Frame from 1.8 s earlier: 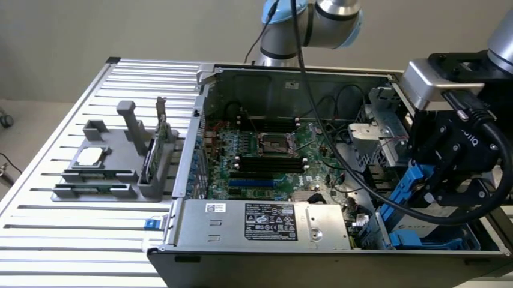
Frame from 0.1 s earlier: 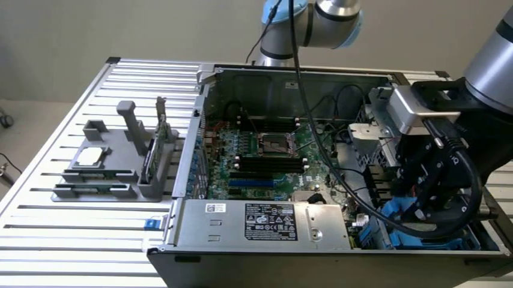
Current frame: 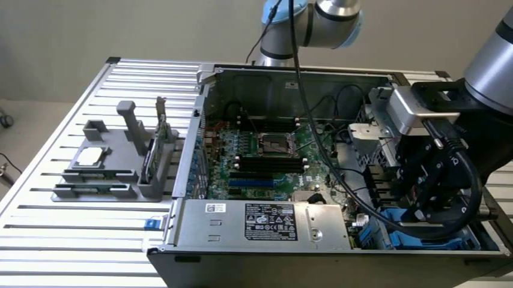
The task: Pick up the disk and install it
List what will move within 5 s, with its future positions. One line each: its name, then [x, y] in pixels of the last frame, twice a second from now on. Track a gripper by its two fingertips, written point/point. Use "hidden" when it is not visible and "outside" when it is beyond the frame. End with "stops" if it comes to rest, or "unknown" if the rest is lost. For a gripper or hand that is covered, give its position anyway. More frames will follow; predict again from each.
black robot gripper: [399, 221]/[394, 197] [402, 219]/[395, 196] [406, 216]/[398, 194] [411, 213]/[402, 192] [413, 210]/[403, 191] [414, 207]/[404, 190] [414, 207]/[406, 190] [415, 207]/[407, 191] stops

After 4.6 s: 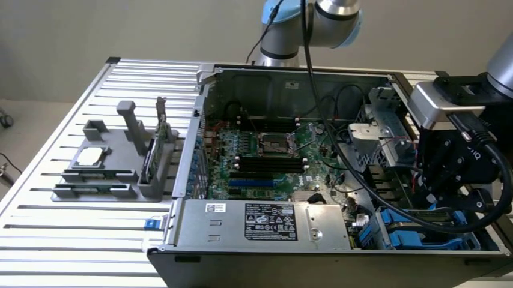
black robot gripper: [417, 207]/[410, 192] [417, 208]/[410, 193] [417, 209]/[410, 195] [417, 210]/[410, 196] [418, 210]/[410, 197] [421, 205]/[414, 193] [424, 200]/[417, 190] [426, 198]/[419, 188] [428, 195]/[421, 186] stops

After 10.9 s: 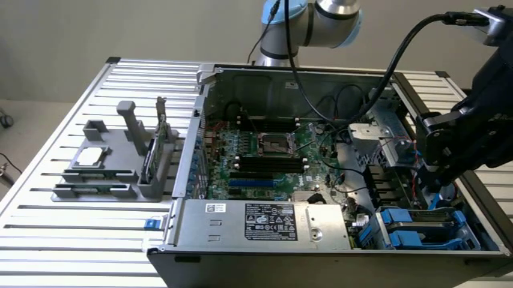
black robot gripper: [429, 191]/[419, 174] [430, 191]/[419, 174] [431, 191]/[420, 172] [436, 191]/[424, 172] [447, 192]/[433, 174] [456, 193]/[441, 175] [458, 194]/[444, 177] [461, 195]/[448, 178] [463, 195]/[450, 179] [461, 199]/[448, 181] [459, 201]/[446, 184]

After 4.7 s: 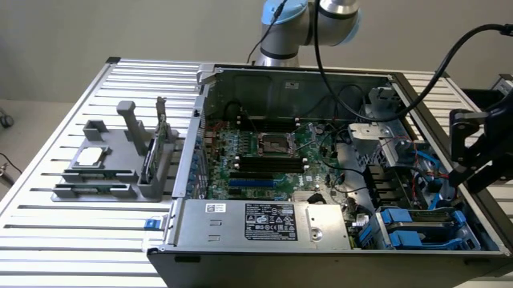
black robot gripper: [460, 200]/[447, 182] [458, 201]/[446, 185] [456, 203]/[445, 187] [455, 204]/[444, 190] [454, 205]/[443, 192] [454, 206]/[442, 195] [454, 208]/[442, 198] [455, 210]/[441, 199] [455, 212]/[440, 200] stops

